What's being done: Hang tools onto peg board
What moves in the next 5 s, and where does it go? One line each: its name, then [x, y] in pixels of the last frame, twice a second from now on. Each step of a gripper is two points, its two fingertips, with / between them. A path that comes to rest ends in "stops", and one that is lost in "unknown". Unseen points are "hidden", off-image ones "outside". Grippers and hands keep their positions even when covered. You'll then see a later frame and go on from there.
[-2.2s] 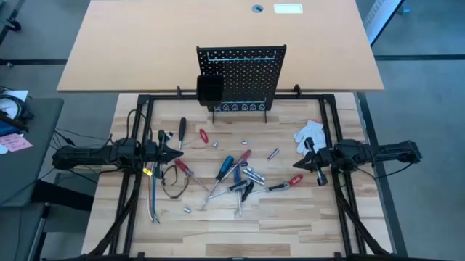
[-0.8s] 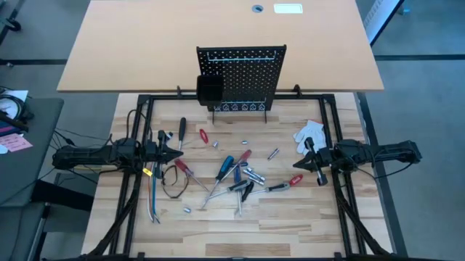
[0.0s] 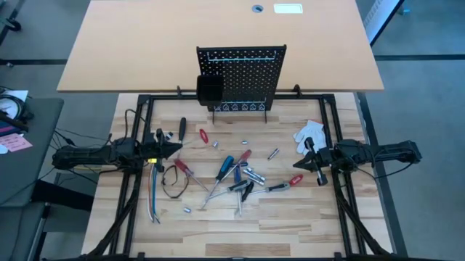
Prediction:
blue and black screwdriver: [220, 176] [220, 176] [220, 176] [221, 176] [225, 176] [229, 174] [233, 172] [238, 170] [242, 168] stops
translucent red screwdriver: [239, 162] [239, 162] [239, 162] [241, 164] [245, 166] [248, 169] [249, 171] stops
gray and black screwdriver: [233, 188] [233, 188] [233, 188] [234, 189] [235, 191] [236, 194] [235, 196] [234, 199] stops
translucent blue screwdriver: [238, 185] [238, 185] [238, 185] [239, 186] [239, 190] [240, 194] [239, 196] stops
long chrome socket: [249, 173] [249, 173] [249, 173] [250, 174] [252, 176] [254, 177] [255, 179] stops
robot's left gripper: [184, 147]/[184, 147] [194, 155]/[194, 155] [206, 173]/[206, 173] [211, 185]/[215, 191] [212, 188]/[214, 191] [214, 184]/[214, 184] [227, 168]/[227, 168] [223, 175]/[224, 176] [218, 180]/[221, 188] stops

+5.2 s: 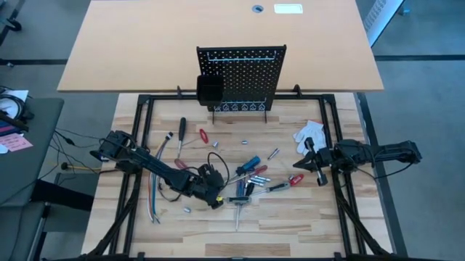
blue and black screwdriver: [243, 170] [248, 146] [252, 122] [253, 99] [242, 77] [231, 54] [224, 45] [220, 43] [215, 41] [216, 47] [217, 48]
short black screwdriver: [248, 192] [251, 199] [253, 206] [256, 212] stops
long chrome socket: [258, 181] [260, 185] [263, 190] [264, 194] stops
long chrome socket: [256, 183] [256, 190] [256, 197] [256, 203] stops
robot's left gripper: [218, 185]/[218, 185] [220, 173]/[220, 173] [232, 155]/[232, 155] [234, 116]/[234, 116] [233, 88]/[233, 88] [230, 86]/[230, 86] [219, 71]/[219, 71] [214, 70]/[214, 70] [212, 72]/[213, 73] [211, 72]/[216, 74] [208, 71]/[219, 75]

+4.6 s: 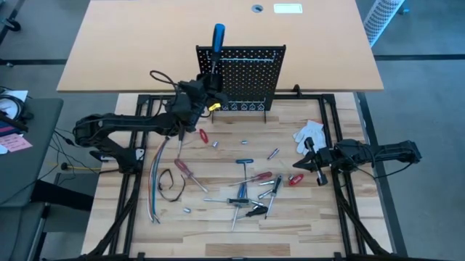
blue and black screwdriver: [217, 48] [217, 48] [217, 48] [217, 48] [216, 48] [216, 47] [215, 46] [213, 42] [212, 39] [209, 35] [214, 37]
robot's left gripper: [211, 72]/[218, 74] [207, 71]/[217, 76] [208, 67]/[216, 74] [201, 35]/[217, 48] [208, 27]/[224, 38] [212, 32]/[224, 39] [216, 29]/[224, 34] [215, 26]/[223, 31] [208, 19]/[217, 24] [208, 17]/[217, 22] [212, 21]/[221, 27]

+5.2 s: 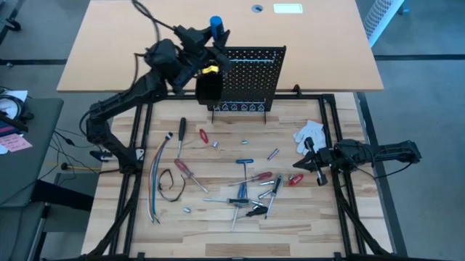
blue and black screwdriver: [219, 40] [220, 38] [222, 43] [224, 49] stops
robot's left gripper: [220, 24]/[228, 30] [220, 20]/[228, 25] [223, 24]/[232, 29] [223, 26]/[233, 32] [216, 23]/[228, 31] [215, 85]/[221, 92] [208, 131]/[212, 137] [192, 138]/[196, 143] [195, 136]/[197, 140] [197, 141]/[197, 142] [203, 138]/[203, 138]

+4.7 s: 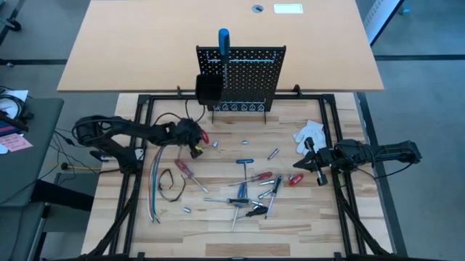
red T-handle hex key: [202, 138] [206, 138] [208, 140] [210, 141] [211, 141] [205, 138] [210, 147] [213, 152] [228, 142] [254, 117] [264, 102]
robot's left gripper: [199, 141]/[199, 141] [207, 139]/[207, 139] [214, 142]/[214, 142] [214, 145]/[214, 145] [214, 141]/[214, 141] [205, 139]/[205, 139] [209, 149]/[209, 149] [214, 152]/[214, 152] [213, 151]/[216, 155] [212, 154]/[218, 162] [211, 156]/[217, 164]
robot's right gripper: [293, 167]/[293, 166] [293, 167]/[293, 166] [293, 166]/[293, 166] [302, 149]/[302, 148] [269, 152]/[269, 151] [229, 152]/[230, 144] [215, 153]/[217, 145] [215, 158]/[216, 154] [227, 149]/[228, 147] [263, 112]/[265, 111] [268, 109]/[269, 107]

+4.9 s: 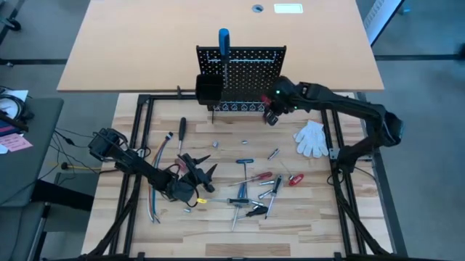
red T-handle hex key: [294, 178] [294, 178] [294, 178] [294, 178] hidden hidden hidden hidden hidden [271, 213] [259, 211]
robot's left gripper: [211, 156]/[217, 164] [211, 156]/[217, 164] [211, 157]/[217, 165] [213, 162]/[218, 170] [215, 164]/[219, 173] [216, 166]/[220, 175] [216, 166]/[220, 175] [220, 173]/[223, 183] [241, 187]/[240, 197] [258, 187]/[257, 197] [256, 197]/[255, 202]
robot's right gripper: [269, 108]/[270, 106] [265, 113]/[267, 111] [272, 115]/[278, 108] [294, 175]/[297, 167] [300, 188]/[302, 176] [297, 185]/[298, 175] [298, 183]/[298, 178] [298, 183]/[298, 178] [280, 216]/[278, 211] [273, 217]/[270, 212] [263, 213]/[261, 208]

